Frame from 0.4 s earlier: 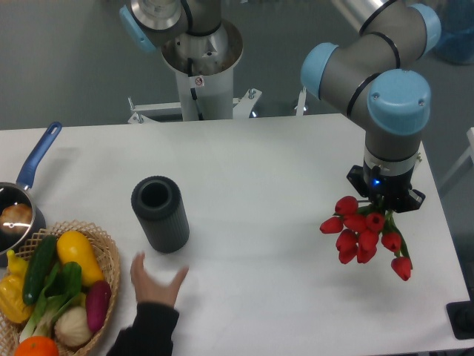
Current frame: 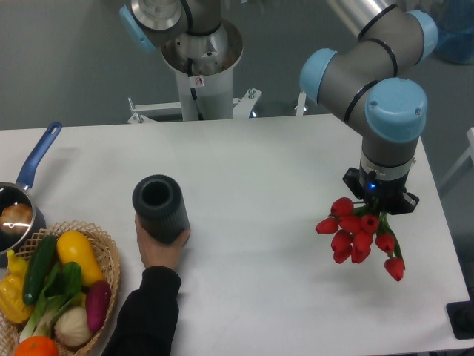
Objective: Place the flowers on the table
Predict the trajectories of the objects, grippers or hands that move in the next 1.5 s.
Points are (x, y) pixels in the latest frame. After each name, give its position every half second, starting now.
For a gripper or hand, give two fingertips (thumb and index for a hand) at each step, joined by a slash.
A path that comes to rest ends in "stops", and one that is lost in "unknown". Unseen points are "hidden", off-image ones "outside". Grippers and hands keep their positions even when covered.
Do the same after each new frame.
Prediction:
bunch of red tulips: (361, 232) (354, 242) (343, 249) (327, 257)
dark ribbed cylindrical vase: (161, 210) (167, 275) (168, 281) (168, 281)
robot gripper: (366, 209)/(375, 212) (360, 219)/(369, 222) (348, 226)/(357, 229) (334, 225)/(358, 237)
human hand: (188, 231)/(137, 215) (195, 299)/(143, 284) outside outside

